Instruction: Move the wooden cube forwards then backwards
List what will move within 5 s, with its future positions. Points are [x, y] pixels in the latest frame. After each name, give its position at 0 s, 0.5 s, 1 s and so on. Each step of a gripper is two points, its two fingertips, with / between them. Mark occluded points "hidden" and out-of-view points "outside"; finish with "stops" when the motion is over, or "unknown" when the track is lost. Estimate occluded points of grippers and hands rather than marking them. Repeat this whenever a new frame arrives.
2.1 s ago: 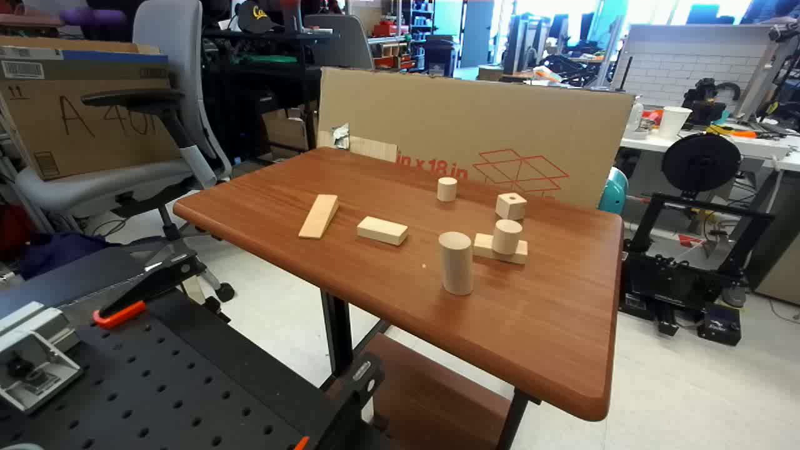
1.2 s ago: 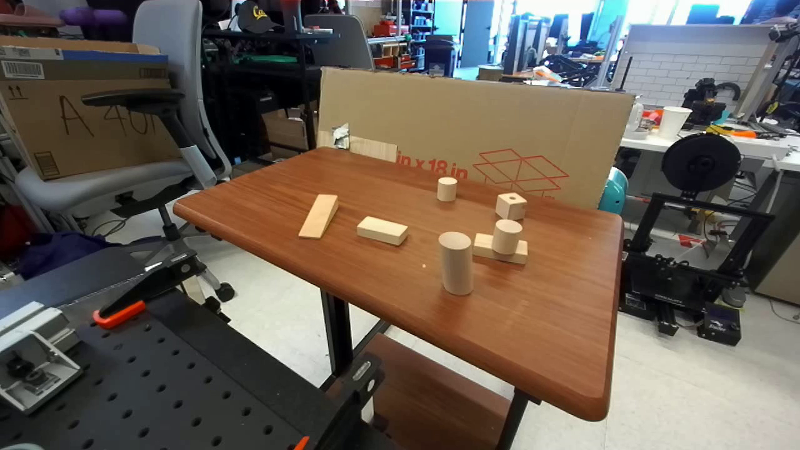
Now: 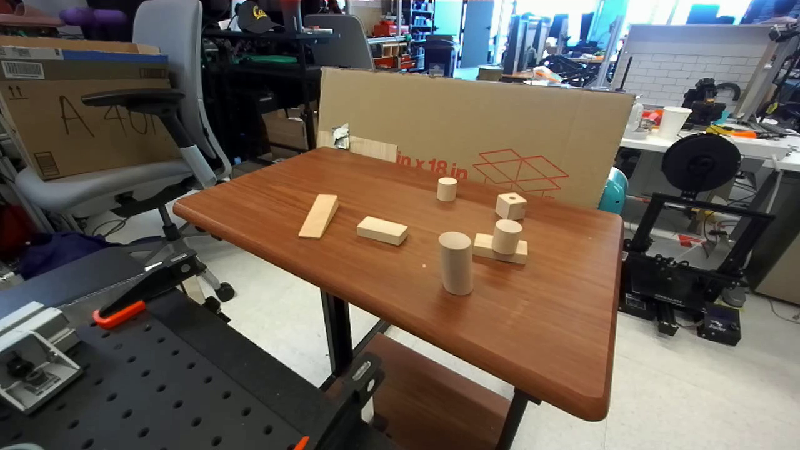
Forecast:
gripper: outside outside [546, 25]/[436, 30] [531, 102]/[443, 95] [512, 156]/[440, 144] [546, 171]/[479, 157] [572, 190]/[509, 172] [563, 205]/[509, 183] [549, 213]/[499, 191] [535, 229]/[498, 211] [518, 218]/[501, 210]

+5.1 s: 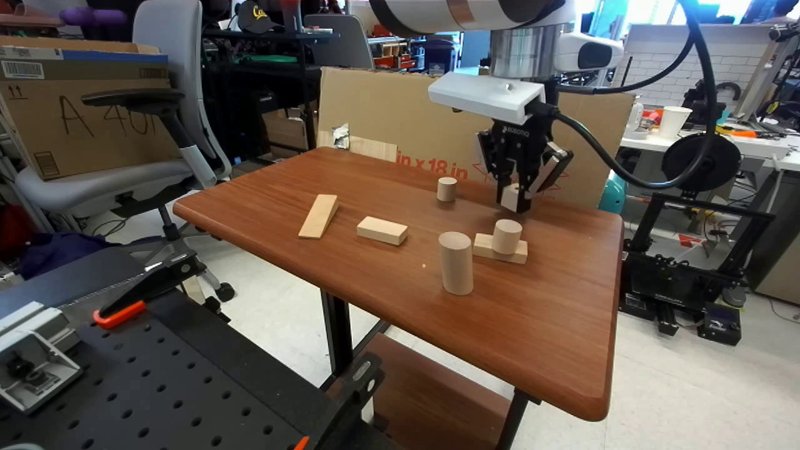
wooden cube with hole: [515, 198] [552, 212] [589, 226] [590, 257] [592, 272] [592, 276] [592, 276] [591, 276] [586, 252] [565, 223] [531, 208]
gripper: [520, 212]/[503, 205] [549, 187]/[530, 179] [604, 238]/[579, 225] [595, 281]/[570, 265] [607, 302]/[567, 276] [618, 279]/[550, 240] [622, 296]/[552, 253] [599, 303]/[563, 280] [592, 281]/[567, 266] [576, 235]/[555, 225] [530, 225]/[515, 215]

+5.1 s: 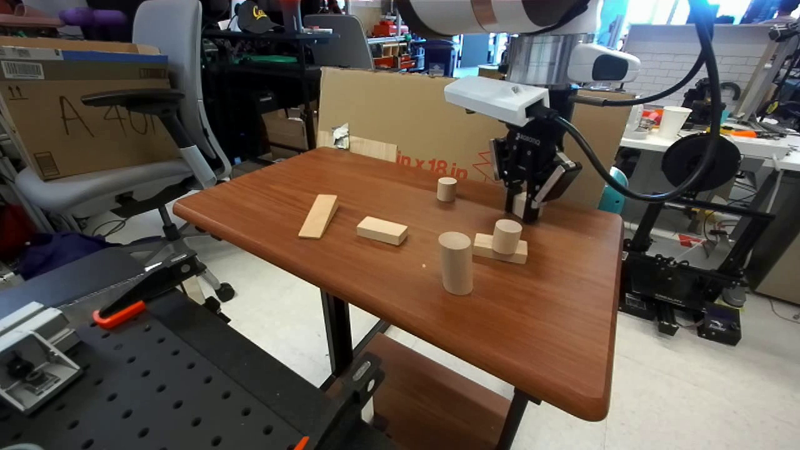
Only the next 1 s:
gripper: [527, 222]/[512, 213] [531, 225]/[512, 214] [567, 196]/[520, 176]

